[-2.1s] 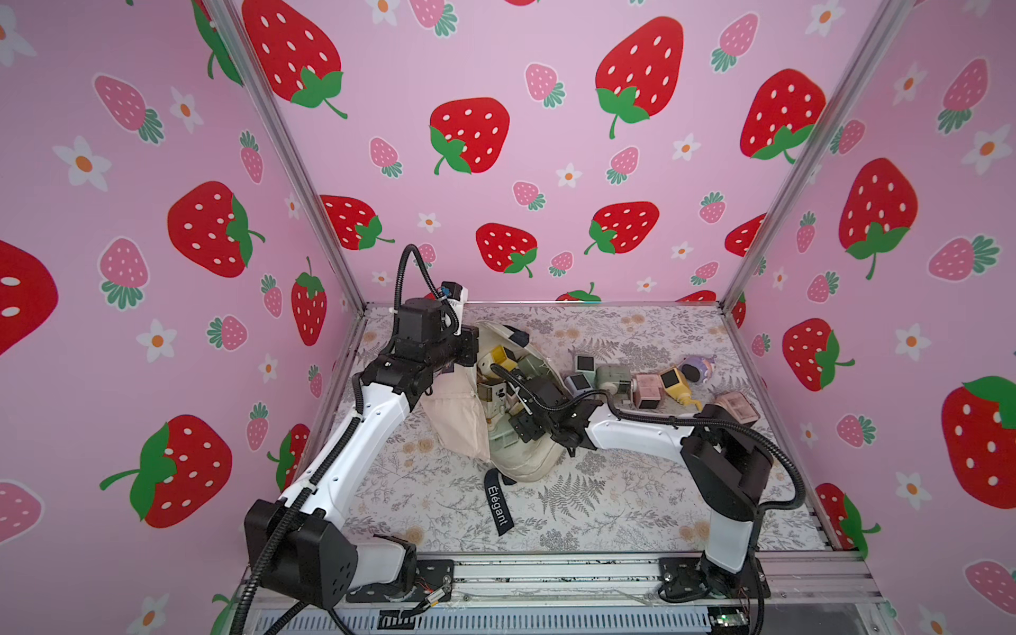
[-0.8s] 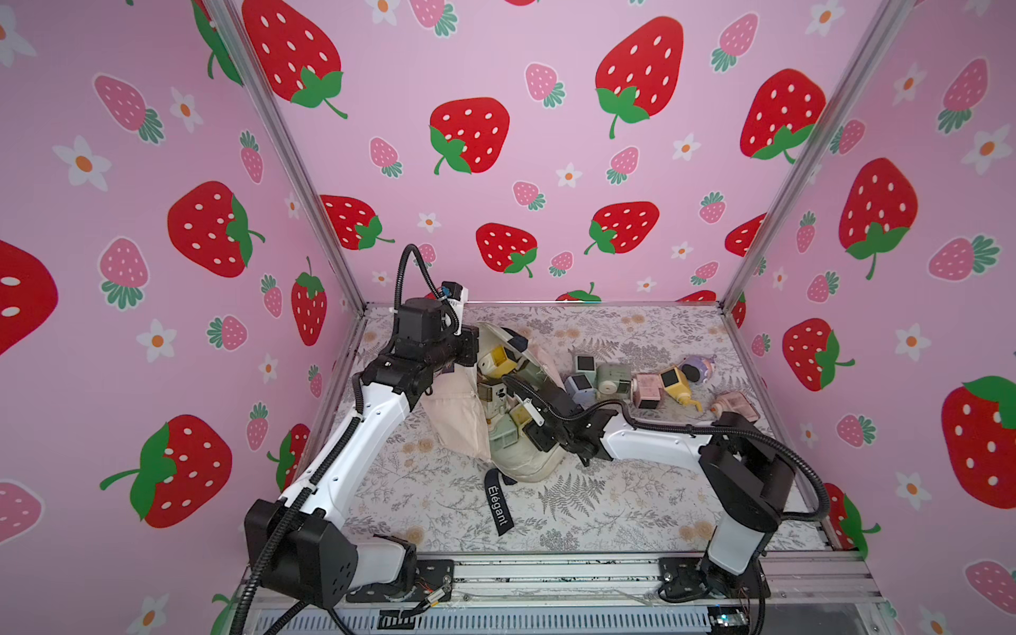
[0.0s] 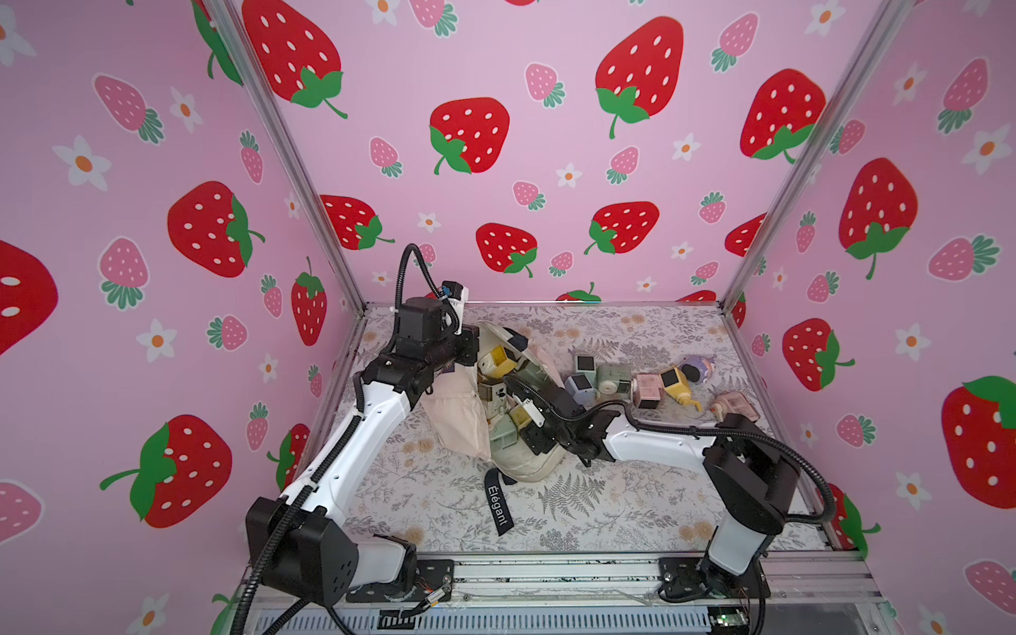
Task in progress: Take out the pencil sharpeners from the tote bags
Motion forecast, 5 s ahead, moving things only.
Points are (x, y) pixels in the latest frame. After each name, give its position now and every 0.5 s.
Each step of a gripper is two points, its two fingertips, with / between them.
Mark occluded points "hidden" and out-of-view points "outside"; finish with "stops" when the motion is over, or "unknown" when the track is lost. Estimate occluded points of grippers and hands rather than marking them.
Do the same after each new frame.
yellow pencil sharpener: (521, 416) (517, 415) (514, 416) (513, 417) (514, 419) (521, 425) (559, 419) (597, 413) (615, 408) (607, 405) (605, 406)
robot's right gripper: (521, 431)/(543, 412) (518, 436)/(545, 411) (511, 428)/(536, 408) (511, 432)/(535, 411) (511, 435)/(534, 411) (514, 442)/(535, 415) (540, 436)/(563, 408) (581, 416)/(612, 402) (608, 423)/(639, 419) (599, 414)/(630, 410) (595, 415)/(625, 411)

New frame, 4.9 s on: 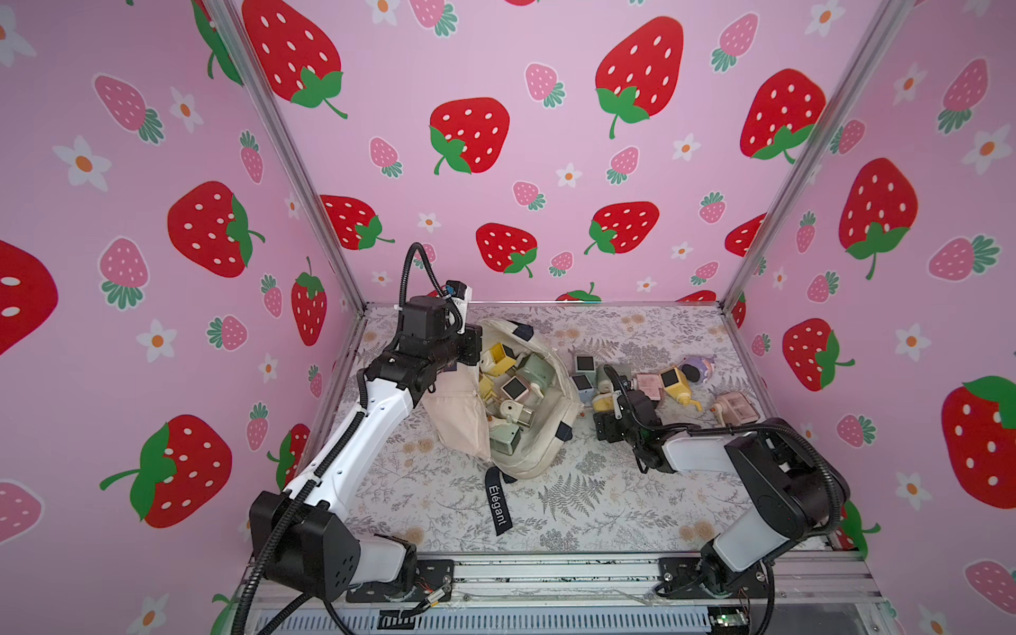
robot's right gripper: (597, 414)/(626, 411) (592, 412)/(625, 408) (592, 406)/(626, 401) (581, 399)/(610, 390) (554, 418)/(577, 398) (521, 440)/(540, 410) (493, 444)/(512, 418) (506, 421)/(534, 399) (520, 414)/(551, 393) (506, 424)/(533, 399) (496, 426)/(514, 405)

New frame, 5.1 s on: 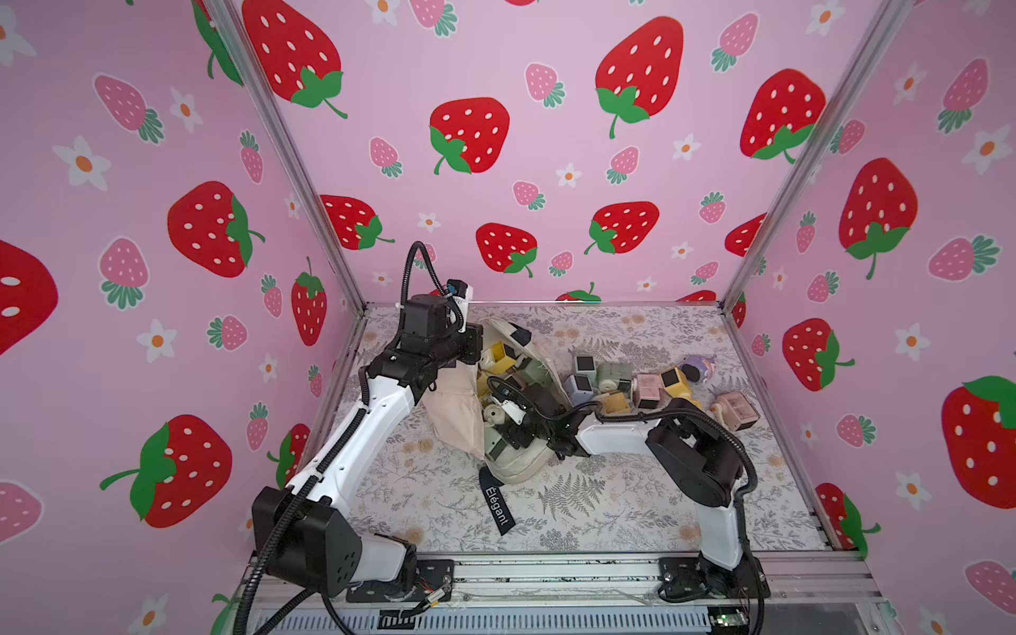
cream tote bag: (492, 403) (492, 403) (492, 403) (492, 403) (492, 403) (494, 403) (495, 403) (495, 403) (504, 398) (510, 393) (510, 392)
cream pencil sharpener: (495, 414) (497, 416) (495, 414) (495, 413) (505, 418) (513, 419) (537, 420) (560, 421) (619, 405) (649, 405) (652, 412)
green pencil sharpener: (495, 443) (495, 443) (494, 444) (494, 445) (495, 446) (495, 446) (495, 443) (495, 440) (512, 433) (525, 421) (527, 416)
robot's right gripper: (497, 429)/(515, 408) (501, 430)/(516, 411) (487, 427)/(504, 406) (489, 427)/(500, 411) (499, 433)/(510, 418) (505, 435)/(515, 420) (519, 436)/(529, 420) (549, 434)/(561, 418) (602, 413)/(621, 405) (646, 412)/(665, 411) (652, 416)/(671, 418)

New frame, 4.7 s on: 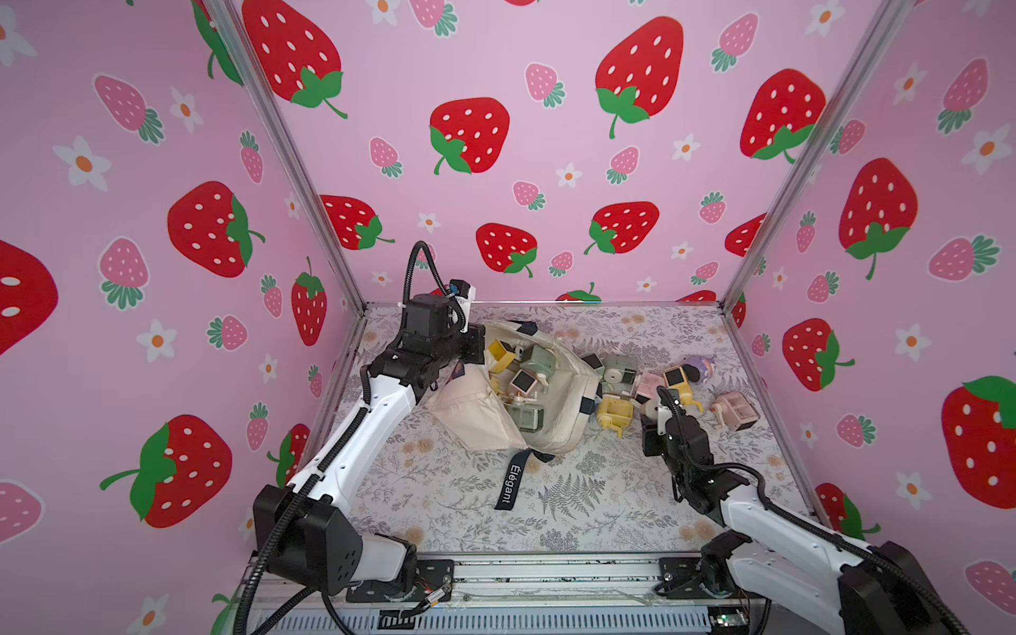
cream tote bag: (510, 392) (510, 392) (510, 392) (510, 392) (510, 392) (508, 392) (492, 401) stops
pink pencil sharpener: (522, 384) (522, 384) (522, 384) (522, 384) (522, 384) (522, 384) (511, 403) (508, 414) stops
green pencil sharpener: (527, 416) (527, 416) (527, 416) (527, 416) (527, 416) (527, 416) (509, 440) (498, 454) stops
robot's right gripper: (643, 415)/(662, 415) (650, 420)/(669, 421) (633, 407)/(662, 408) (610, 398)/(640, 393) (582, 395)/(612, 382) (567, 378)/(577, 373) (530, 410)/(531, 409) (517, 431)/(529, 411) (544, 415)/(568, 395) (551, 415)/(575, 396) (516, 419)/(538, 395)

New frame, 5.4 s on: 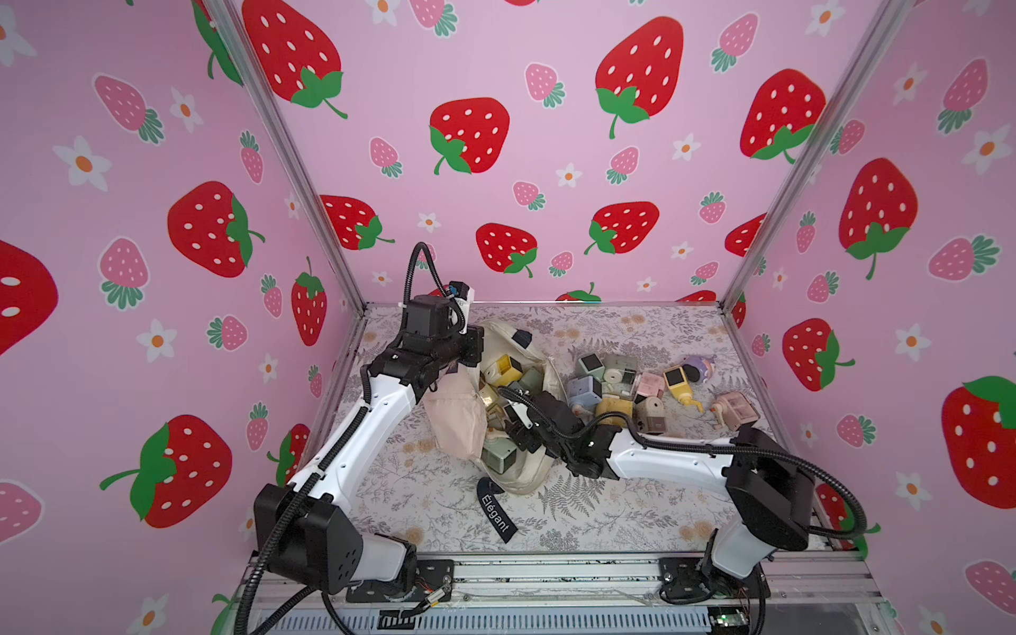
robot's right gripper: (506, 420)/(530, 400) (531, 410)/(558, 395) (525, 412)/(553, 396) (512, 409)/(541, 393) (505, 415)/(532, 401) (511, 417)/(538, 402) (510, 413)/(538, 396) (510, 421)/(536, 407) (511, 420)/(531, 406) (508, 422)/(526, 405) (523, 428)/(540, 408)

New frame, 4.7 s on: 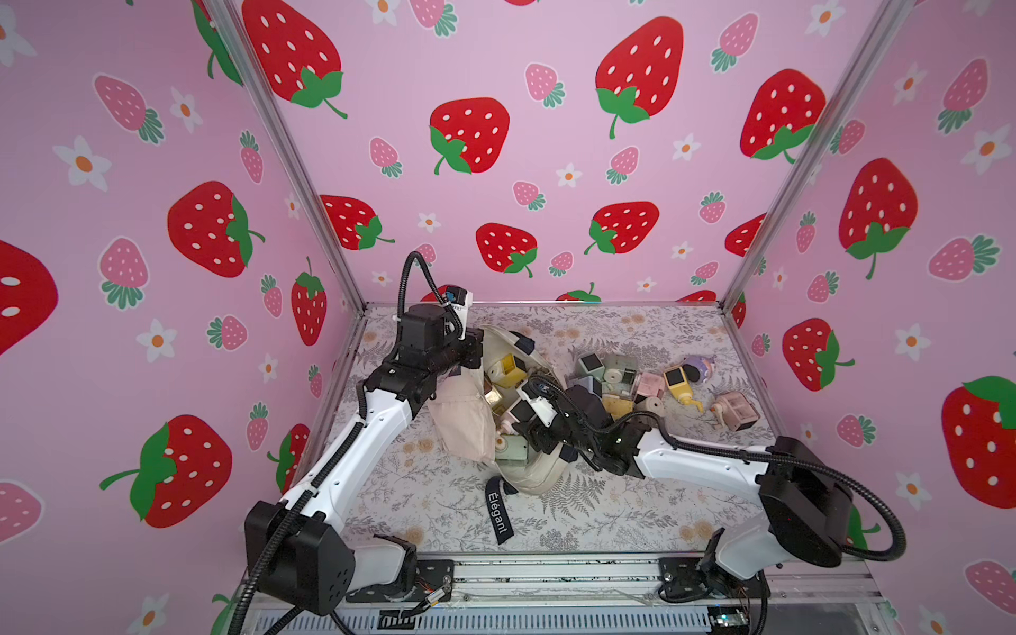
pink pencil sharpener: (519, 416) (544, 421) (589, 420) (629, 419) (663, 418) (687, 417) (679, 416) hidden hidden hidden (675, 416)
robot's right gripper: (512, 425)/(530, 407) (534, 429)/(551, 409) (575, 433)/(595, 414) (631, 424)/(658, 417) (689, 418)/(722, 424) (690, 413)/(720, 420) (674, 412)/(701, 418) (665, 415)/(692, 421) (656, 403)/(690, 410) (591, 410)/(620, 401) (530, 433)/(549, 407)

